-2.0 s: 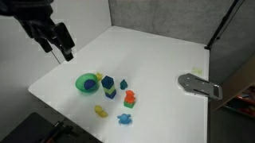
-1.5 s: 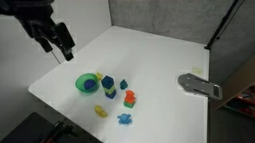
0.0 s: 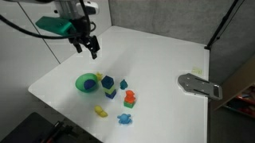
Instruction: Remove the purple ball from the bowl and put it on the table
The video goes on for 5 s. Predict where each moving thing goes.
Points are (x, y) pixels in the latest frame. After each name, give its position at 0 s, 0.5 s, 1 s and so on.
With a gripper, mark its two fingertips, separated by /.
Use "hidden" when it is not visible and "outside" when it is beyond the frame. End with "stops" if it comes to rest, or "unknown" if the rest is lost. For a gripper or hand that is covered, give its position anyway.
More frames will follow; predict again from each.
purple ball: (90, 85) (90, 85) (90, 85) (90, 85) (90, 85) (90, 85) (90, 85) (90, 85) (90, 84) (90, 78) (91, 69)
gripper: (95, 59)/(81, 53) (90, 67)/(78, 63) (88, 71)/(75, 67) (89, 73)/(77, 70) (87, 78)/(75, 75) (89, 83)/(78, 81) (92, 85)/(81, 83) (95, 85)/(84, 83) (95, 84)/(86, 83) (93, 79)/(86, 78) (96, 69)/(88, 67)

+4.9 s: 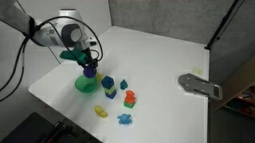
purple ball: (90, 72) (96, 61) (102, 62) (106, 69) (111, 76) (116, 78) stops
gripper: (94, 72)/(87, 70) (100, 61)/(93, 59) (106, 63)/(100, 61) (111, 69)/(105, 67) (115, 70)/(106, 67) (121, 66)/(111, 63) (123, 59)/(113, 55) (121, 51)/(110, 47) (114, 48)/(102, 43) (103, 59)/(89, 52) (95, 62)/(80, 53)

